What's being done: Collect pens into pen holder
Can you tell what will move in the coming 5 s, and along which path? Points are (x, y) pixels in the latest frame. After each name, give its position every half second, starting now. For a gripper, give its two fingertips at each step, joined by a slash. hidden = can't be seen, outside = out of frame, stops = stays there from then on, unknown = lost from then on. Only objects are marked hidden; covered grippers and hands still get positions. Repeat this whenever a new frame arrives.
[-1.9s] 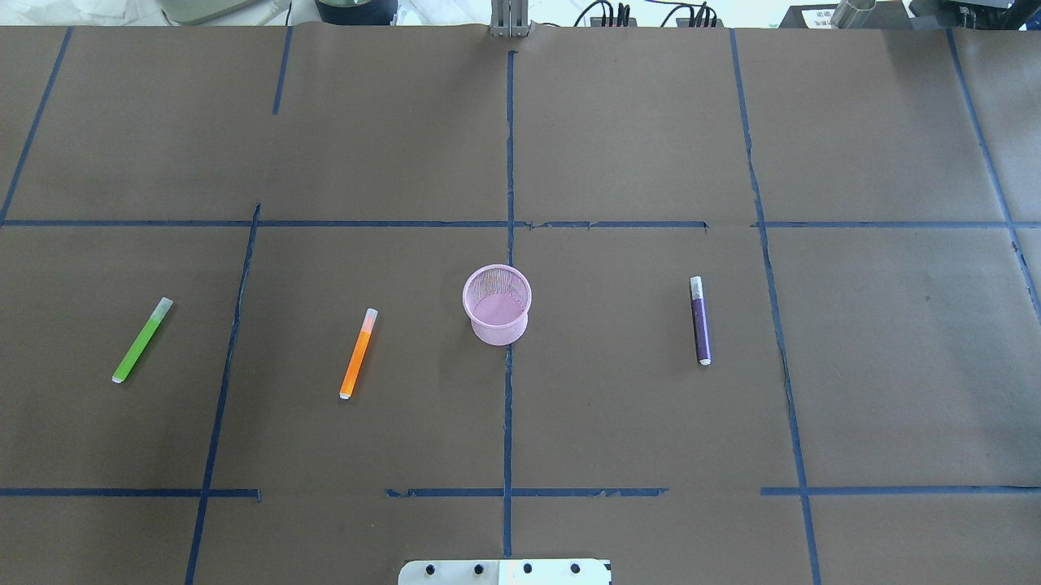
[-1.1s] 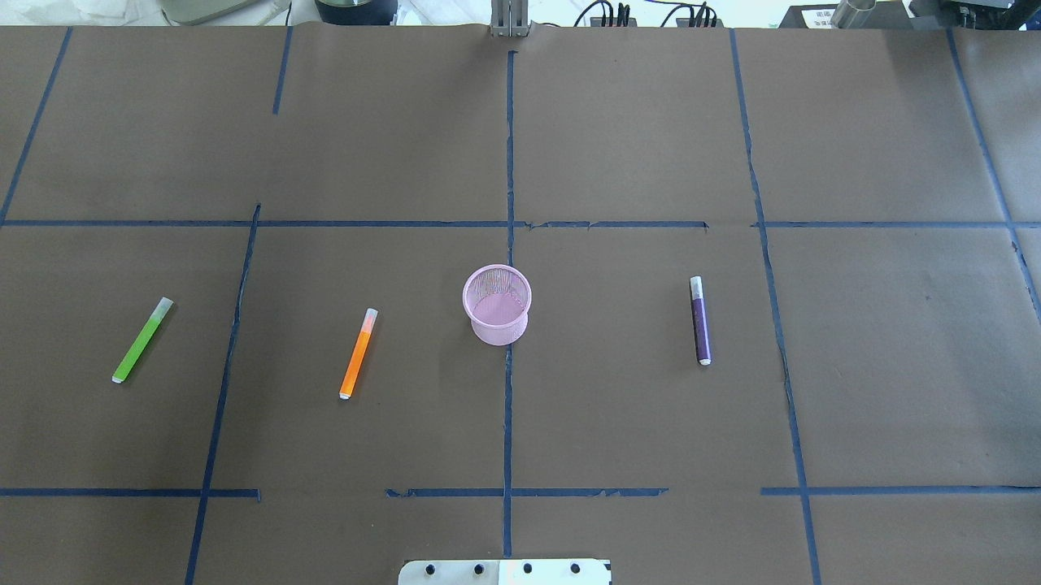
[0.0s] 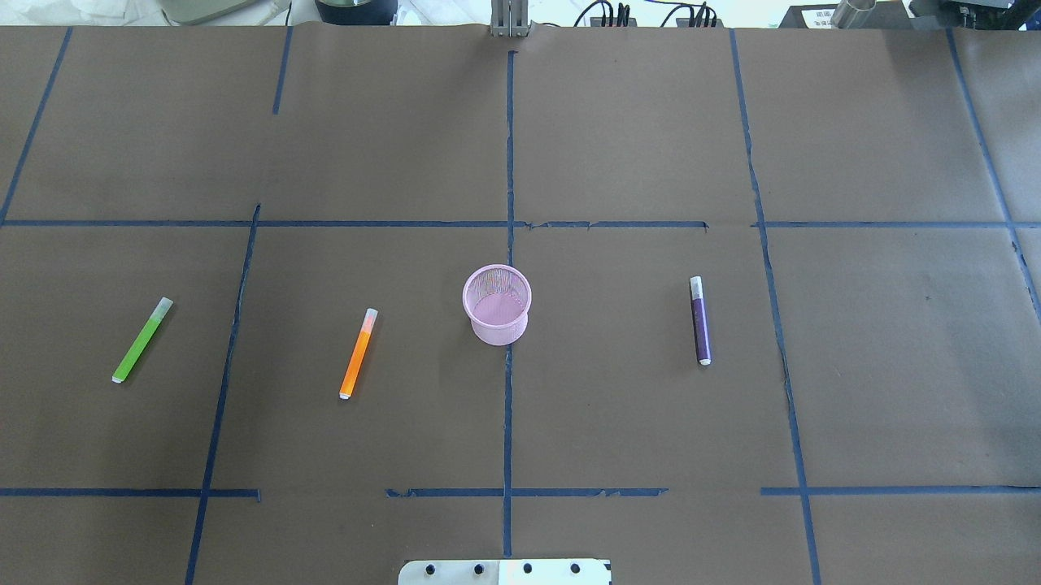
green pen: (141, 340) (141, 340) (141, 340) (141, 340) (141, 340) (144, 338) (168, 324) (193, 310) (240, 281) (340, 216) (450, 197)
robot's left gripper: outside outside outside/(17, 292) (55, 313)/(102, 333) (97, 320)/(146, 343) (115, 326)/(157, 349) (129, 331)/(158, 348) (150, 333)/(158, 338) (248, 273)/(256, 278) (367, 200)/(377, 205) (450, 193)/(462, 197)

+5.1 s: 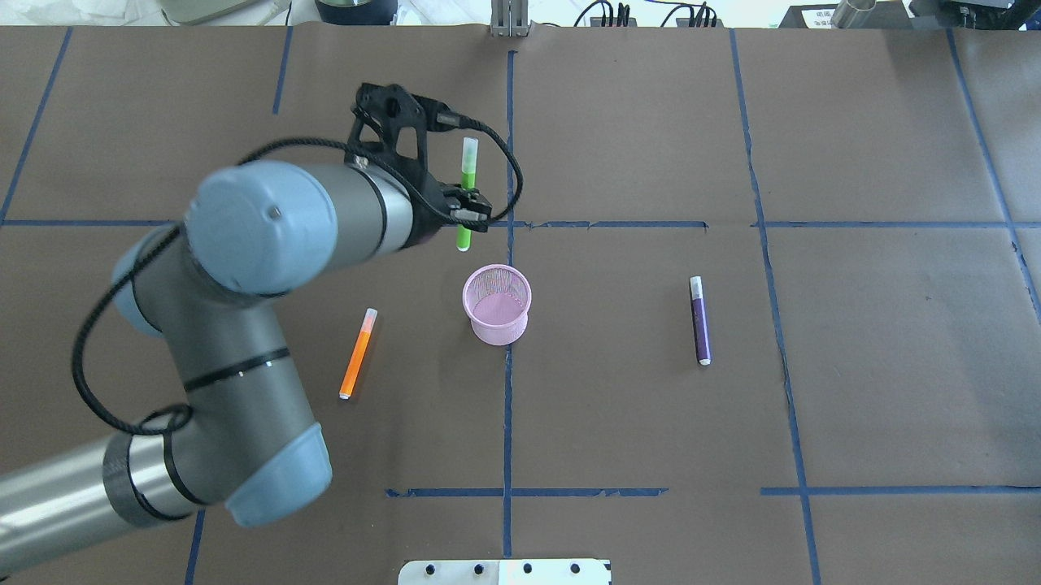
green pen: (467, 195) (502, 251) (502, 266) (500, 279) (498, 292) stops
robot's left gripper: (459, 197)/(471, 200) (498, 248)/(510, 251) (497, 272)/(511, 276) (475, 266)/(528, 282) (422, 235)/(481, 254) (340, 235)/(399, 253) (276, 222)/(336, 233) (207, 222)/(268, 232) (196, 223)/(257, 234) stops

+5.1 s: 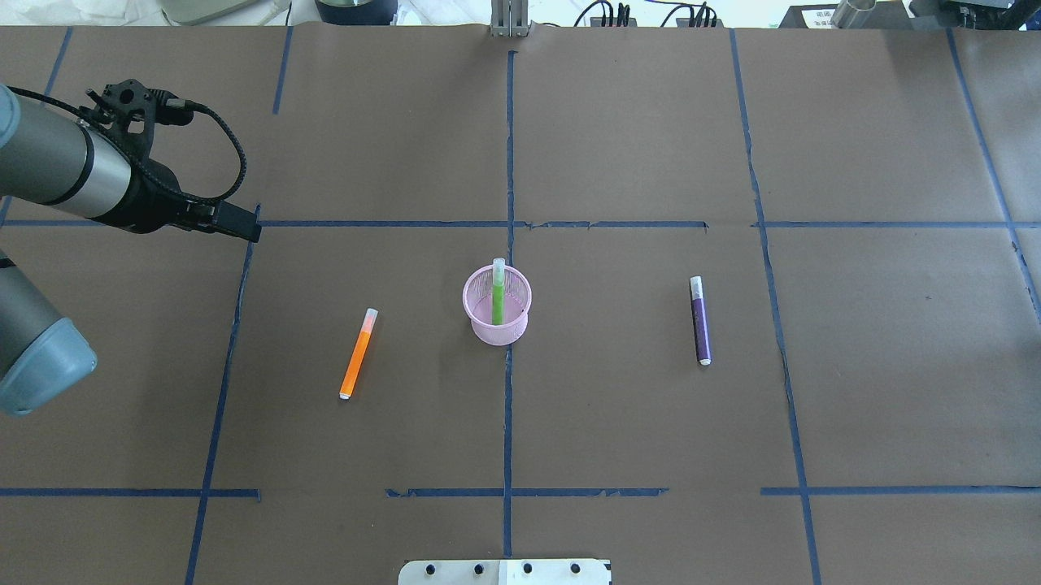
yellow pen: hidden hidden (956, 218) (823, 226) (675, 235) (575, 248) (534, 265) (518, 278) (511, 285) (505, 288) (499, 291)
robot's left gripper: (196, 223)/(257, 234) (197, 223)/(258, 234) (198, 222)/(259, 234) (202, 224)/(263, 235) (209, 222)/(270, 233) (215, 220)/(276, 231) (219, 219)/(280, 229) (227, 223)/(287, 234) (262, 247)/(321, 259) (315, 301)/(372, 313) (333, 327)/(389, 338)
robot's right gripper: outside outside (959, 219)/(967, 216) (826, 185)/(834, 182) (671, 189)/(681, 186) (552, 254)/(564, 251) (526, 265)/(538, 262) (504, 263)/(517, 260) (482, 272)/(524, 260) (486, 248)/(546, 230) (558, 218)/(614, 204)

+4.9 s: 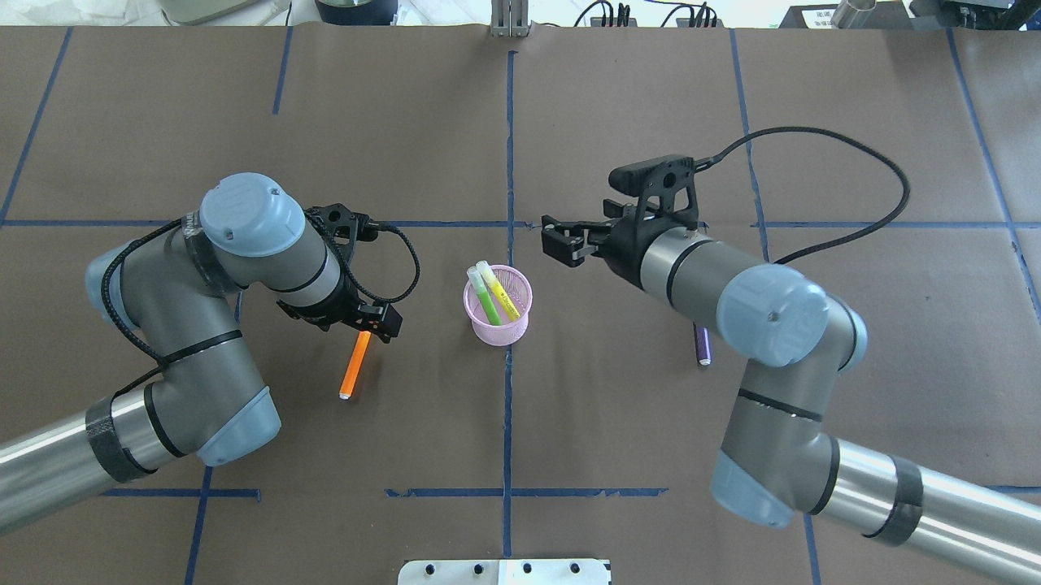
orange pen: (358, 354) (358, 354) (358, 354) (358, 354) (355, 353) (371, 325) (416, 271) (472, 238) (496, 252) (506, 263) (509, 269)
robot's left gripper: (330, 325)/(386, 336) (340, 331)/(389, 342) (338, 335)/(383, 347) (339, 342)/(377, 353) (352, 347)/(363, 351) (366, 324)/(376, 327) (411, 251)/(422, 254) (474, 232)/(486, 234) (502, 254)/(513, 256) stops
robot's right gripper: (542, 223)/(598, 208) (603, 214)/(658, 200) (622, 221)/(676, 207) (628, 223)/(682, 209) (628, 222)/(683, 208) (647, 216)/(702, 202) (699, 201)/(752, 189) (712, 196)/(765, 186) stops

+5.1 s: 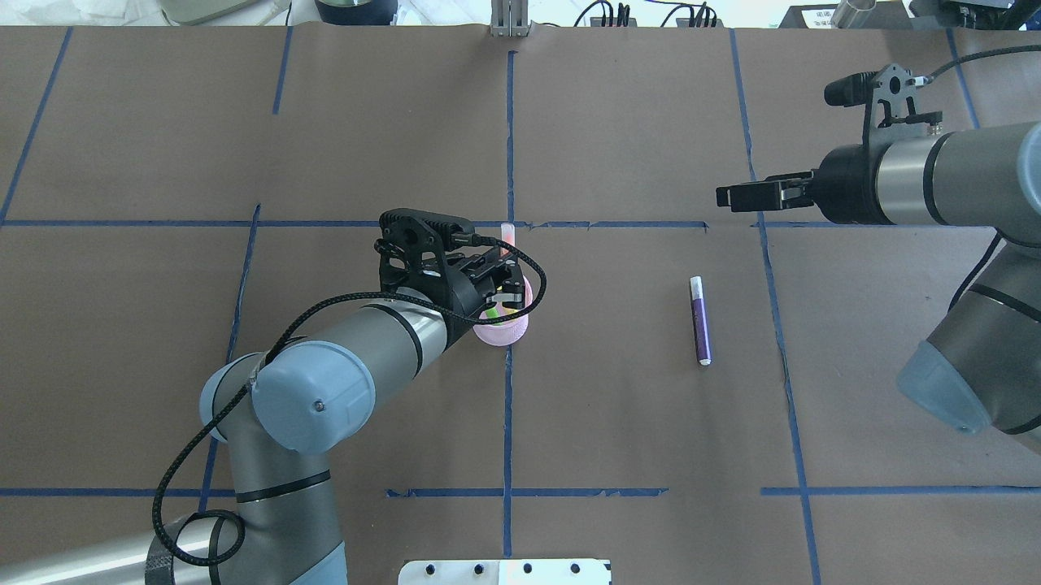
orange pen: (509, 270) (506, 290) stops
purple pen: (699, 320) (699, 320) (699, 320) (699, 320) (699, 320) (699, 320) (699, 320) (699, 320) (699, 320) (699, 320) (659, 297)
robot's left gripper: (501, 254)/(515, 257) (497, 252)/(513, 256) (469, 245)/(489, 250) (371, 219)/(401, 226) (246, 205)/(294, 217) (124, 181)/(185, 204) (76, 187)/(137, 210) (70, 192)/(132, 215) stops
robot's right gripper: (717, 197)/(771, 188) (722, 201)/(776, 191) (762, 237)/(815, 231) (782, 279)/(840, 275) (724, 300)/(784, 296) (690, 303)/(746, 298) (683, 311)/(737, 309) (676, 319)/(724, 317) (681, 327)/(710, 325) (689, 328)/(700, 327) (646, 301)/(658, 300)

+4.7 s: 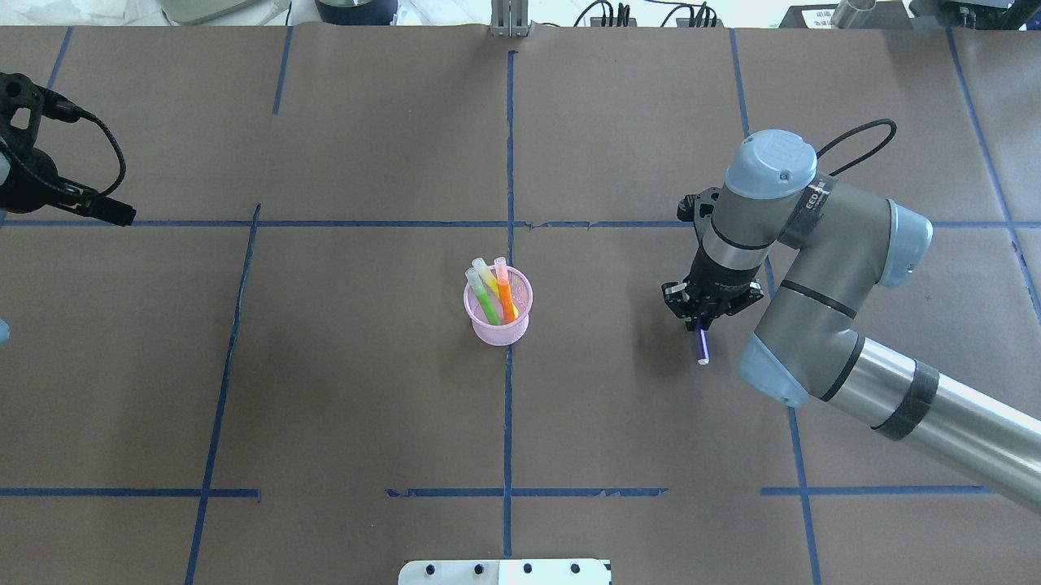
purple pen: (698, 318) (626, 280) (546, 257) (520, 262) (517, 277) (516, 294) (516, 304) stops
robot's left gripper: (69, 193)/(130, 216) (67, 195)/(128, 219) (66, 196)/(127, 219) (65, 197)/(126, 220) (66, 196)/(127, 219) (66, 195)/(127, 218) (46, 209)/(106, 236) outside/(54, 249) outside outside outside
robot's right gripper: (679, 322)/(690, 321) (603, 280)/(615, 280) (535, 257)/(548, 259) (510, 263)/(523, 265) (509, 265)/(522, 267) (490, 266)/(544, 275) (498, 256)/(566, 268) (560, 246)/(626, 255) (672, 221)/(738, 224) (828, 186)/(892, 182) (972, 168)/(1032, 160)

